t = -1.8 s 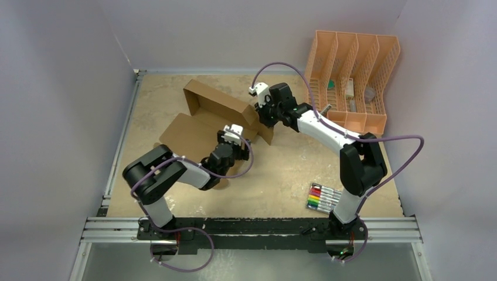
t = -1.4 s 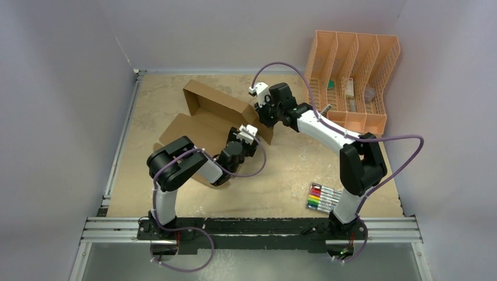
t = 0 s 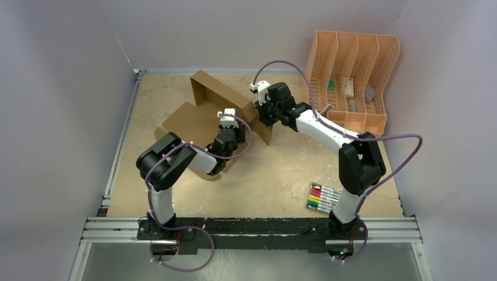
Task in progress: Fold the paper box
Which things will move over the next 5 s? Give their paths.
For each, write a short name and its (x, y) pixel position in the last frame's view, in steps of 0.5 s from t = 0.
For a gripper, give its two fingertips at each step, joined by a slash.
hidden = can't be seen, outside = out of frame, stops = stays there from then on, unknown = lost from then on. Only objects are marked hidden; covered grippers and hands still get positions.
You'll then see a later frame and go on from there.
brown cardboard box: (215, 123) (214, 116) (214, 116) (214, 116) (214, 116) (213, 120) (213, 127) (221, 133) (233, 136) stops
robot's left gripper: (238, 123)/(243, 124) (230, 112)/(239, 112) (175, 86)/(188, 82) (172, 60)/(184, 54) (188, 66)/(196, 61) (192, 73)/(196, 70) (187, 85)/(191, 81) (191, 98)/(196, 94) (194, 112)/(200, 108) (192, 113)/(200, 109) (179, 116)/(193, 110)
robot's right gripper: (260, 119)/(261, 119) (260, 117)/(260, 117) (259, 116)/(259, 116) (259, 116)/(259, 116) (258, 115)/(258, 115) (258, 112)/(258, 112) (261, 108)/(261, 108) (265, 103)/(265, 103) (259, 100)/(259, 100) (260, 105)/(260, 105) (257, 106)/(258, 106)

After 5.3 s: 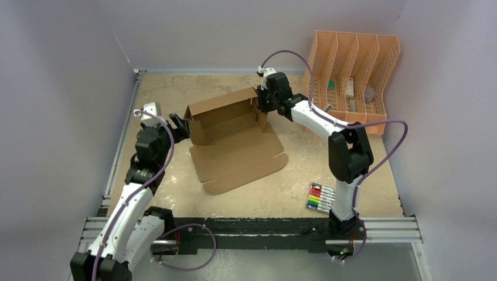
robot's left gripper: (170, 124)/(187, 120) (165, 135)/(186, 137) (179, 127)/(196, 135) (185, 120)/(199, 125) (184, 121)/(198, 122) (171, 117)/(193, 121) (157, 110)/(176, 116) (162, 121)/(177, 131) (174, 121)/(186, 129) (185, 118)/(192, 123) (184, 118)/(195, 122)

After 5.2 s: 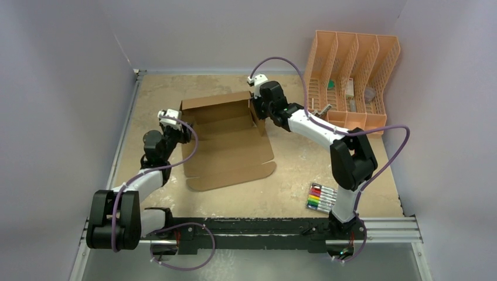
brown cardboard box: (227, 140) (224, 139) (219, 134) (213, 127) (216, 124) (220, 121) (225, 117) (232, 117) (234, 117) (234, 118) (243, 112)
robot's left gripper: (181, 119)/(192, 122) (180, 116)/(192, 118) (177, 112)/(191, 113) (177, 106)/(189, 107) (165, 96)/(178, 96) (155, 69)/(167, 66) (164, 72)/(175, 68) (182, 91)/(191, 88) (200, 105)/(210, 103) (205, 116)/(214, 115) (204, 115)/(214, 114)
robot's right gripper: (256, 109)/(256, 109) (255, 110)/(255, 110) (254, 110)/(254, 110) (252, 113)/(252, 112) (259, 110)/(259, 110) (265, 111)/(266, 110) (276, 112)/(285, 103) (275, 79)/(288, 67) (277, 90)/(289, 82) (276, 94)/(282, 90) (284, 84)/(284, 84)

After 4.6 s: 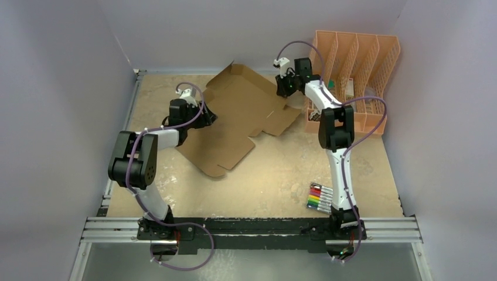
brown cardboard box: (235, 118) (245, 110) (246, 113) (241, 123) (239, 127) (238, 128) (237, 127) (235, 128) stops
robot's left gripper: (207, 118)/(216, 116) (197, 102)/(207, 101) (176, 90)/(187, 88) (181, 86)/(191, 85) (196, 85)/(204, 88) (208, 83)/(212, 87) (220, 97)/(222, 99) (195, 85)/(201, 89) (176, 77)/(183, 80) (191, 85)/(197, 89) (204, 90)/(208, 94)
robot's right gripper: (277, 93)/(280, 91) (287, 77)/(287, 77) (282, 78)/(282, 78) (276, 91)/(276, 91) (270, 99)/(270, 99) (270, 97)/(270, 97) (270, 96)/(270, 96) (266, 96)/(266, 96) stops

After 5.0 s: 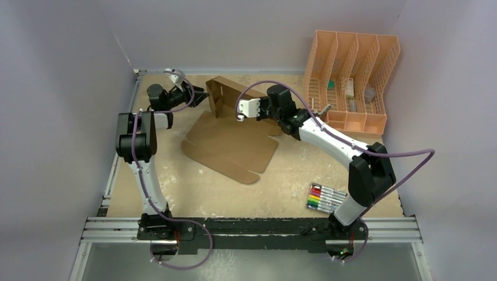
brown cardboard box: (232, 130) (232, 130) (235, 130) (234, 132) (234, 132) (233, 130) (233, 130) (231, 133) (229, 137) (229, 140) (229, 143)
robot's left gripper: (204, 89)/(209, 94) (211, 89)/(215, 93) (211, 92)/(214, 97) (204, 100)/(210, 105) (206, 98)/(213, 105) (210, 91)/(217, 98) (214, 88)/(219, 92) (209, 90)/(211, 91) (201, 96)/(204, 96) (193, 104)/(197, 103) (189, 108)/(192, 106)
robot's right gripper: (265, 99)/(265, 99) (265, 98)/(265, 98) (263, 101)/(263, 101) (260, 106)/(260, 106) (259, 107)/(259, 107) (260, 108)/(260, 108) (258, 108)/(258, 108) (254, 108)/(254, 108) (253, 110)/(253, 110) (251, 110)/(251, 110) (249, 109)/(249, 109)

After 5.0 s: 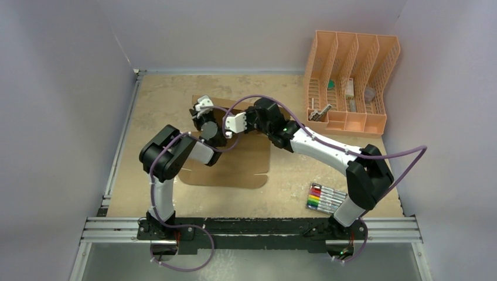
robot's left gripper: (189, 108)/(192, 106) (183, 113)/(192, 108) (182, 115)/(196, 111) (184, 116)/(201, 114) (176, 124)/(194, 122) (171, 95)/(191, 92) (184, 96)/(201, 95) (190, 102)/(198, 101) (179, 107)/(191, 106) (170, 80)/(187, 79) (184, 94)/(200, 94)
robot's right gripper: (248, 109)/(248, 109) (247, 111)/(247, 111) (248, 112)/(248, 112) (248, 114)/(248, 112) (251, 124)/(252, 113) (266, 119)/(273, 101) (275, 119)/(284, 105) (268, 125)/(277, 114) (260, 118)/(269, 107) (265, 109)/(275, 98) (266, 111)/(275, 102)

